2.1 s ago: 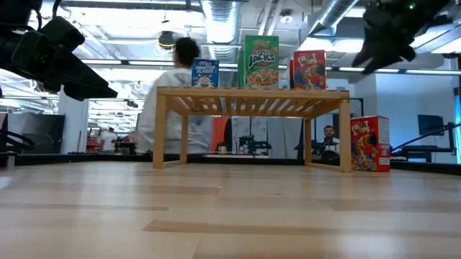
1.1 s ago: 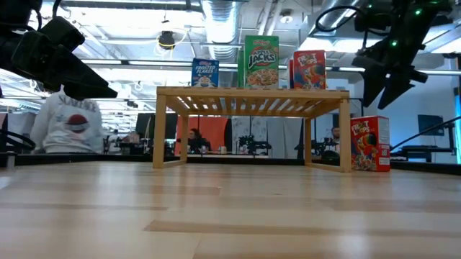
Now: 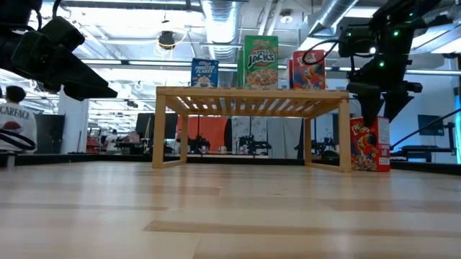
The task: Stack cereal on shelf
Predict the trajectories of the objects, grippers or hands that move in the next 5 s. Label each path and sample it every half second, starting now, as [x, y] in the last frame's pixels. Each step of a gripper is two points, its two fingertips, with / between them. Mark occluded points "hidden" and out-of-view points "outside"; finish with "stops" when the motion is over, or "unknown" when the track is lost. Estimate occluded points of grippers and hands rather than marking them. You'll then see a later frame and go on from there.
red Froot Loops box: [370, 144] [372, 141] [378, 128] [382, 85] [362, 56] [331, 54] [316, 61] [318, 64] stops
robot's right gripper: [364, 126]/[385, 124] [368, 126]/[381, 125] [376, 110]/[389, 110] [390, 63]/[401, 66] [374, 32]/[378, 38] [340, 34]/[338, 38] [324, 43]/[323, 47] [323, 44]/[321, 49] [320, 43]/[318, 47] [319, 31]/[317, 36] [350, 21]/[352, 29]

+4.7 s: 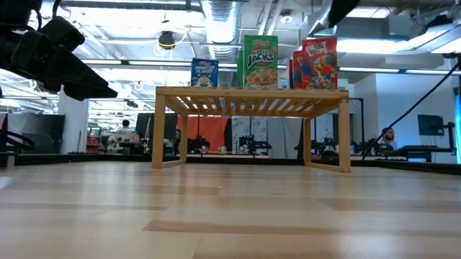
robot's right gripper: [329, 19]/[330, 27] [345, 39]/[348, 45] [331, 52]/[336, 57] [331, 53]/[337, 58] [364, 36]/[373, 52] [411, 6]/[429, 30] outside outside outside outside outside

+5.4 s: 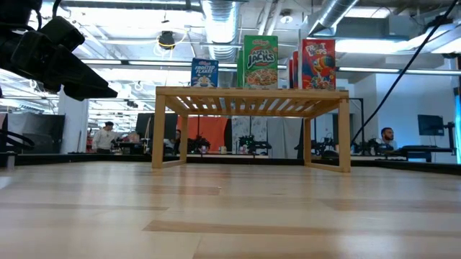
blue Frosted Flakes box: hidden hidden [326, 72] [245, 88] [237, 105] [245, 125] [249, 132] stops
robot's right gripper: outside outside [325, 35]/[336, 49] [248, 43]/[254, 57] [252, 75]/[257, 87] [252, 81]/[258, 94] [251, 59]/[259, 78] outside [355, 4]/[336, 27] [379, 25]/[357, 48] [369, 66]/[355, 85]

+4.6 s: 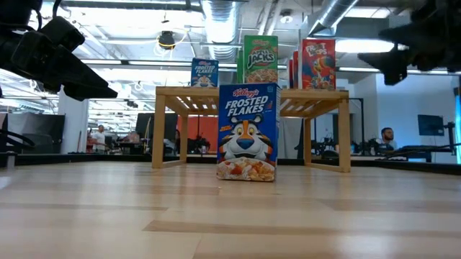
robot's left gripper: [117, 94]/[108, 87] [117, 94]/[108, 87] [117, 93]/[108, 87] [119, 90]/[110, 84] [121, 84]/[112, 78] [140, 41]/[129, 30] [186, 40]/[175, 28] [223, 68]/[215, 59] [237, 92]/[230, 84] [242, 99]/[235, 95] [240, 98]/[235, 94]
robot's right gripper: [377, 32]/[357, 54] [369, 68]/[355, 87] stops

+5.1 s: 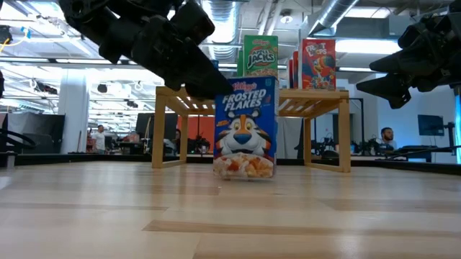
blue Frosted Flakes box: [246, 127] [211, 60] [195, 35] [195, 45] [197, 60] [198, 68] stops
robot's left gripper: [239, 95]/[233, 89] [200, 41]/[194, 34] [177, 6]/[179, 5] [192, 36]/[192, 31] [194, 54]/[193, 49] [194, 55]/[193, 49] [183, 38]/[183, 30] [128, 26]/[113, 3] [75, 39]/outside [3, 28]/outside outside

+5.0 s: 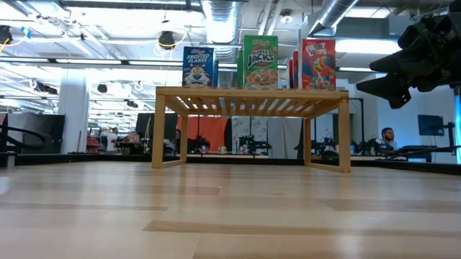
blue Frosted Flakes box: hidden hidden hidden hidden hidden [147, 35] [184, 44] [192, 57] [194, 58] stops
robot's left gripper: outside outside outside outside [35, 25]/outside [154, 32]/[151, 21] [188, 38]/[184, 34] [197, 52]/[194, 47] [200, 53]/[196, 46] [198, 43]/[195, 34] [167, 8]/outside

